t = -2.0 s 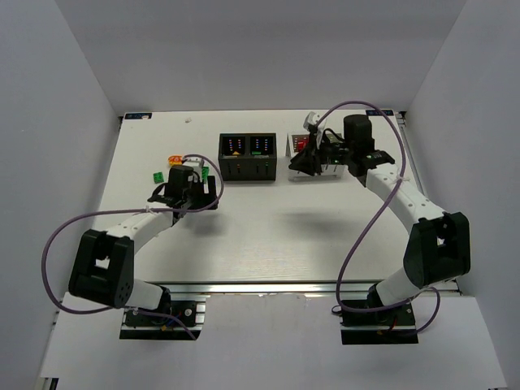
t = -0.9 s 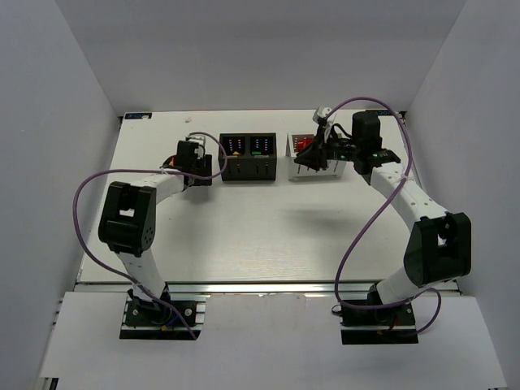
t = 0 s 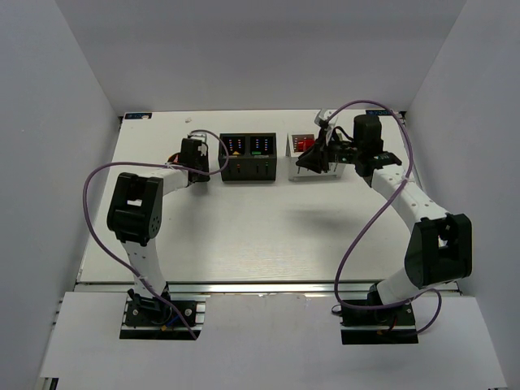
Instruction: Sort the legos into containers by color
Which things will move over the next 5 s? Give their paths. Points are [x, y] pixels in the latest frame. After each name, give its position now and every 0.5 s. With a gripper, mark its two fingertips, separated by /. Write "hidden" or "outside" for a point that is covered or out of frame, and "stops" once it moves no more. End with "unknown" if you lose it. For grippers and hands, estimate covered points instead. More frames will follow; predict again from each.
long green lego brick: hidden hidden [219, 153] [251, 142] hidden [261, 152] stops
robot's left gripper: [199, 175]/[206, 175] [192, 179]/[201, 178] [217, 161]/[225, 160] [248, 147]/[256, 147] [254, 139]/[262, 139] [254, 141]/[266, 141] [209, 142]/[218, 140] [145, 187]/[165, 178] [150, 188]/[168, 182] [150, 181]/[164, 176] [155, 179]/[164, 175]
robot's right gripper: [296, 162]/[298, 158] [297, 163]/[299, 159] [298, 168]/[300, 163] [300, 172]/[302, 167] [302, 172]/[304, 167] [303, 171]/[305, 167] [302, 179]/[307, 169] stops

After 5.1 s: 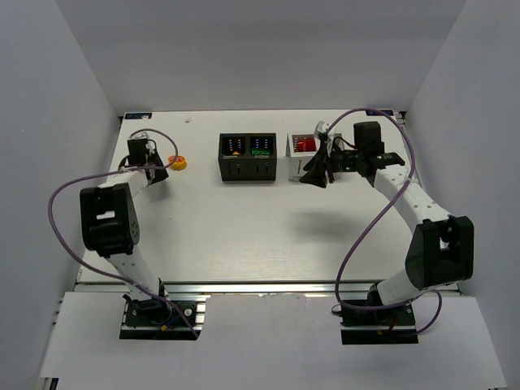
round orange lego piece: [177, 163] [177, 163] [177, 163] [177, 163] hidden [177, 163] [177, 163] [177, 163] [177, 162] [183, 158] [189, 154]
robot's left gripper: [157, 177]/[165, 174] [233, 138]/[241, 137] [256, 145]/[264, 144] [254, 141]/[267, 140] [250, 133]/[259, 133] [167, 141]/[189, 131] [165, 167]/[185, 153] [167, 169]/[185, 154] [169, 164]/[185, 150] [174, 166]/[184, 156] [180, 167]/[191, 157]
robot's right gripper: [299, 179]/[303, 169] [302, 173]/[302, 173] [304, 174]/[304, 174] [306, 180]/[309, 174] [311, 178]/[315, 170] [311, 169]/[323, 148] [324, 160]/[342, 141] [322, 167]/[339, 147] stops

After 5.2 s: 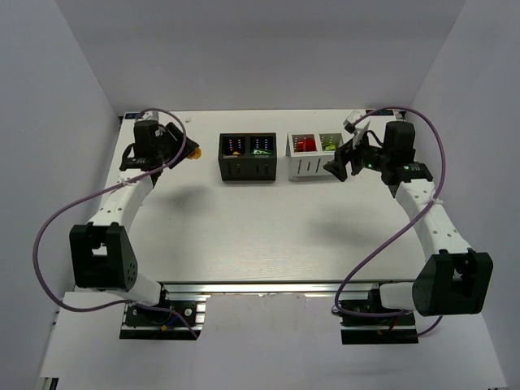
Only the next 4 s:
round orange lego piece: [192, 152] [214, 146] [230, 144] [233, 147] [233, 151] stops
robot's left gripper: [186, 154]/[198, 145] [220, 148]/[232, 143] [224, 144]/[237, 139] [221, 139]/[241, 133] [212, 133]/[234, 127] [193, 141]/[217, 135] [186, 148]/[210, 142] [184, 158]/[208, 149] [182, 158]/[205, 149]
robot's right gripper: [324, 165]/[338, 150] [329, 163]/[329, 163] [330, 168]/[330, 168] [331, 171]/[331, 170] [327, 178]/[343, 160] [335, 162]/[357, 152] [344, 153]/[369, 147] [346, 165]/[372, 159] [346, 166]/[372, 160]

